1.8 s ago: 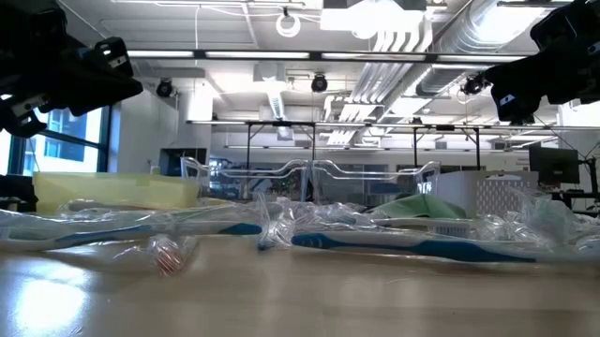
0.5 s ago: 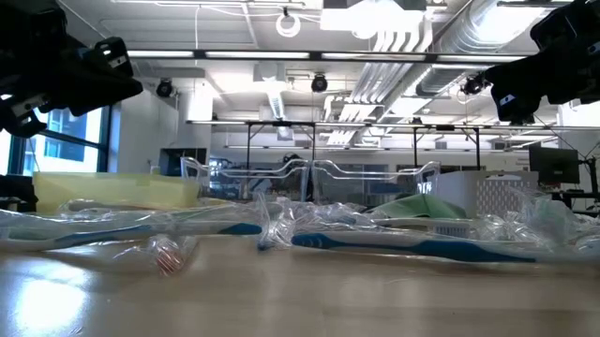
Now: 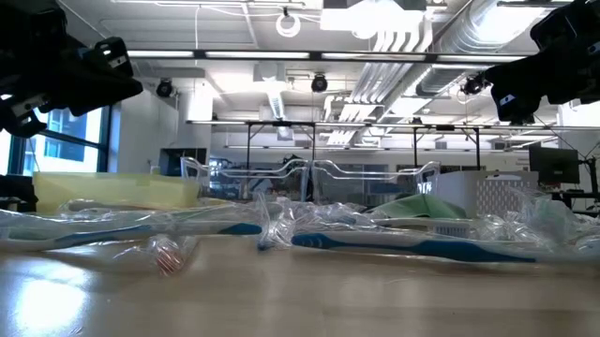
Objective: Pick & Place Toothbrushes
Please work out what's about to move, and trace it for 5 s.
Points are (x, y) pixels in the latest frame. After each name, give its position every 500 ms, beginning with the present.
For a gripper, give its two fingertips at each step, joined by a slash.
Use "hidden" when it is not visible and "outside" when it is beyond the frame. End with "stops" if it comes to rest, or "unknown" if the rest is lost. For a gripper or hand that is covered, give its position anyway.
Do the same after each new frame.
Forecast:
robot's left gripper: (137, 100)/(136, 101) (137, 100)/(136, 101) (137, 100)/(136, 101) (137, 99)/(137, 99) (139, 93)/(138, 93) (139, 91)/(139, 91) (152, 87)/(151, 87) (156, 68)/(156, 68) stops
robot's right gripper: (488, 78)/(488, 78) (488, 78)/(488, 78) (488, 77)/(488, 77) (488, 75)/(488, 75) (487, 75)/(487, 75) (487, 75)/(487, 75) (487, 74)/(487, 74) (486, 59)/(486, 59) (475, 48)/(475, 48) (459, 48)/(459, 49) (427, 50)/(427, 50)

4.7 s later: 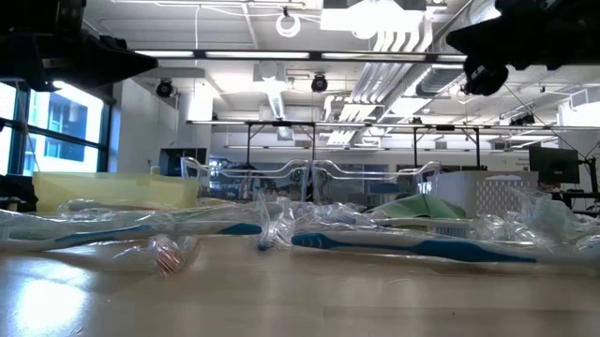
wrapped blue and white toothbrush: (377, 225) (377, 225) (377, 225) (377, 225) (377, 225) (377, 225) (377, 225) (377, 225) (377, 225) (373, 176) (370, 126)
wrapped blue and white toothbrush: (317, 215) (317, 215) (317, 215) (317, 215) (317, 215) (317, 215) (317, 215) (317, 215) (317, 215) (316, 192) (315, 168)
wrapped blue and white toothbrush: (268, 233) (268, 233) (268, 233) (268, 233) (268, 233) (268, 233) (268, 233) (268, 233) (268, 233) (264, 198) (260, 163)
robot's right gripper: (447, 40)/(447, 40) (412, 49)/(412, 49) (389, 83)/(389, 83) (388, 111)/(388, 111) (378, 101)/(378, 101) (382, 93)/(375, 106) (386, 151)/(379, 160) (412, 215)/(403, 220) (418, 235)/(411, 233) (417, 234)/(416, 234) (414, 152)/(414, 153)

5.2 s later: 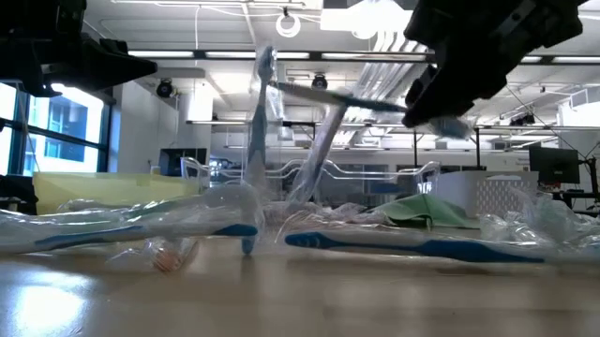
wrapped blue and white toothbrush: (368, 107) (356, 101) (350, 106) (347, 68) (334, 35) (314, 18) (305, 19) (310, 16) (315, 13) stops
wrapped blue and white toothbrush: (315, 158) (334, 171) (328, 172) (342, 193) (355, 213) stops
wrapped blue and white toothbrush: (258, 149) (257, 161) (257, 208) (251, 236) stops
robot's left gripper: (156, 69)/(156, 69) (157, 67)/(156, 67) (157, 63)/(157, 64) (157, 63)/(157, 63) (163, 38)/(161, 37) (171, 32)/(167, 31) (225, 11)/(223, 11) outside outside outside outside
robot's right gripper: (410, 119)/(409, 120) (390, 113)/(389, 114) (382, 117)/(382, 118) (383, 81)/(383, 82) (358, 42)/(358, 43) (333, 34)/(333, 34) (318, 44)/(318, 44) (319, 25)/(319, 25) stops

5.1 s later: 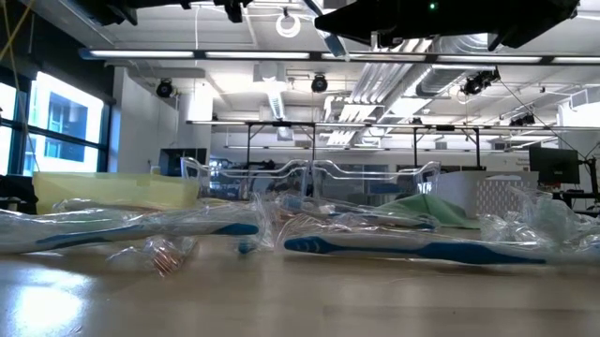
wrapped blue and white toothbrush: (317, 12) (293, 20) (251, 46) (196, 83) (147, 120) (124, 154) (114, 168) hidden hidden hidden hidden
robot's left gripper: outside outside (226, 13)/(226, 11) (168, 62)/(169, 61) (158, 113)/(160, 114) (137, 145)/(139, 146) (130, 159)/(134, 161) (129, 158)/(137, 161) (126, 158)/(130, 160) (193, 111)/(193, 111) (228, 55)/(228, 55)
robot's right gripper: (319, 23)/(320, 23) (330, 12)/(338, 19) (356, 31)/(359, 40) (364, 49)/(364, 57) (365, 53)/(365, 61) stops

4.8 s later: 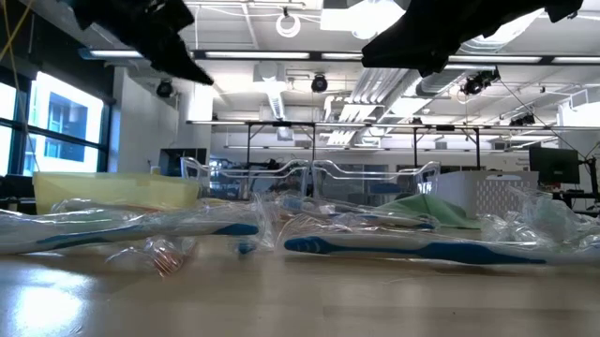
wrapped blue and white toothbrush: (355, 213) (355, 213) (355, 213) (355, 213) (355, 213) (355, 213) (355, 213) (355, 213) (355, 213) (353, 213) (343, 133)
robot's left gripper: (212, 83)/(212, 83) (234, 39)/(234, 39) (227, 32)/(227, 32) outside (224, 12)/(224, 12) (224, 13)/(224, 13) (223, 14)/(223, 14) (222, 19)/(222, 19) (222, 19)/(222, 19) (222, 20)/(222, 20) outside
robot's right gripper: (366, 53)/(366, 61) (366, 53)/(366, 61) (366, 54)/(366, 62) (366, 54)/(366, 62) (368, 64)/(368, 71) (374, 134)/(373, 136) (384, 169)/(386, 169) (393, 215)/(394, 211) (388, 228)/(389, 224) (390, 227)/(390, 226) (385, 147)/(385, 148)

